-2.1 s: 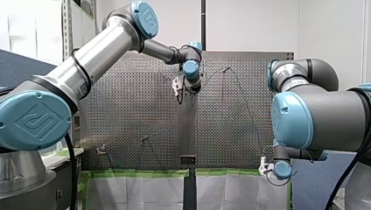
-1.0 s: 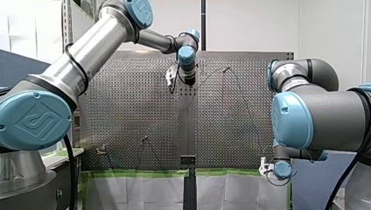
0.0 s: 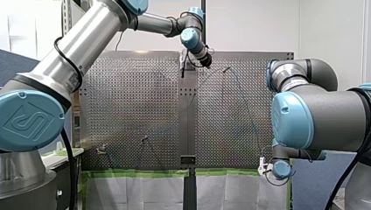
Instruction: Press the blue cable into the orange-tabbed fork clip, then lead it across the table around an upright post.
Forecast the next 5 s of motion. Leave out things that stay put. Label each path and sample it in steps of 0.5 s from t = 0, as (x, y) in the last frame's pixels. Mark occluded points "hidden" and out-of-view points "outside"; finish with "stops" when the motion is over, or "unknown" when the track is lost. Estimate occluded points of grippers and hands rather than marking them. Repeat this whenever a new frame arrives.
robot's left gripper: (209, 63) (220, 57) (219, 67) (217, 66) (216, 64) (215, 64) (214, 64) (213, 66) (209, 56) (203, 44) (197, 30)

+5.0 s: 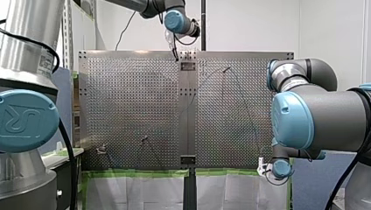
robot's left gripper: (197, 30) (190, 19) (190, 34) (185, 47) (180, 61) (174, 76) (165, 94) (158, 120) (157, 125) stops

